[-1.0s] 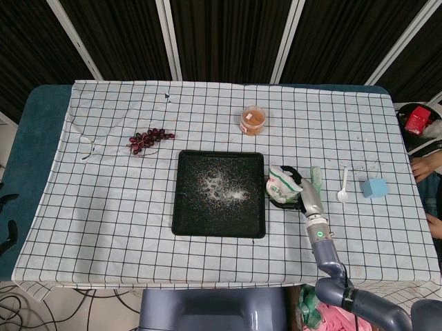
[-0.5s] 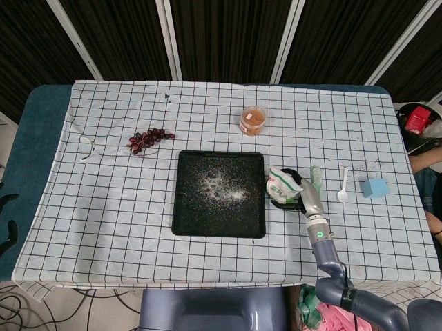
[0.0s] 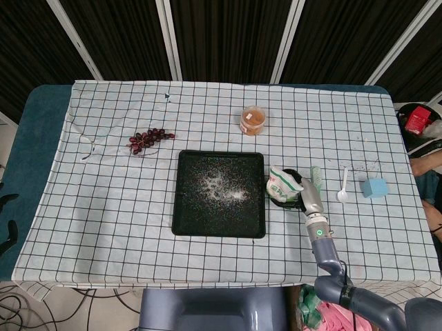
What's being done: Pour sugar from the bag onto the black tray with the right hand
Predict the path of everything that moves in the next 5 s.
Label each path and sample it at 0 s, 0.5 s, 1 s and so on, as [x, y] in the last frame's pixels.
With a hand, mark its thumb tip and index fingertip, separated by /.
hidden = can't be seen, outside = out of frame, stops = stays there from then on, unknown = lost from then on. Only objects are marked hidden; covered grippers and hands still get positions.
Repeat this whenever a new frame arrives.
white and green sugar bag: [283, 187] [285, 185] [288, 181] [292, 179] [279, 188] [272, 192] [267, 191] [270, 190] [258, 186] [262, 178] [287, 171]
right robot hand: [271, 198]/[282, 170] [274, 193]/[285, 171] [277, 188]/[289, 166] [283, 188]/[289, 161] [276, 199]/[273, 170] [274, 204]/[265, 178] [276, 203]/[263, 176] [282, 203]/[266, 177] [268, 201]/[256, 172] [260, 190]/[260, 161] [277, 180]/[285, 152]

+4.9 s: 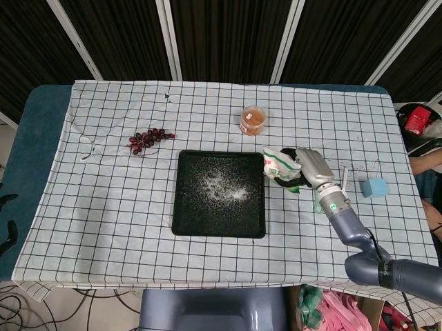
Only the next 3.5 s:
white and green sugar bag: [283, 169] [301, 177] [294, 183] [287, 188] [281, 190] [279, 191] stops
right robot hand: [274, 179]/[280, 150] [291, 185]/[301, 161] [284, 190]/[293, 168] [277, 194]/[285, 172] [273, 198]/[278, 169] [275, 200]/[279, 169] [293, 207]/[297, 174] [346, 223]/[348, 190]

